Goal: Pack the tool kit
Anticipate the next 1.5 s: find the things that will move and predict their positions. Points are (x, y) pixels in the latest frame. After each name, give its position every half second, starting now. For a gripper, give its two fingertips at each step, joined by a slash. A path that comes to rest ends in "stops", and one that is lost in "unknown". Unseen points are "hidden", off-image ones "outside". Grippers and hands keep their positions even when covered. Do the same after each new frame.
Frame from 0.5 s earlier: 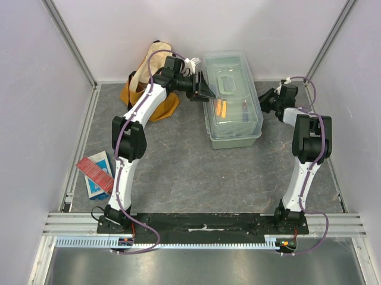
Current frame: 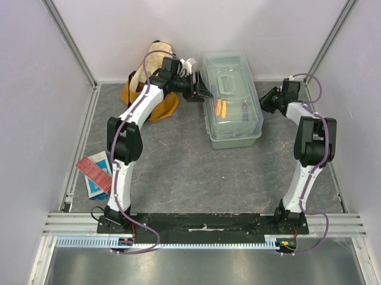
robot's left gripper: (204, 100)/(211, 97) (169, 94)/(183, 90) (146, 107)/(162, 106) (129, 107)/(148, 106)
robot's right gripper: (256, 103)/(258, 105) (289, 87)/(300, 97) (308, 88)/(326, 101) (318, 86)/(339, 101)

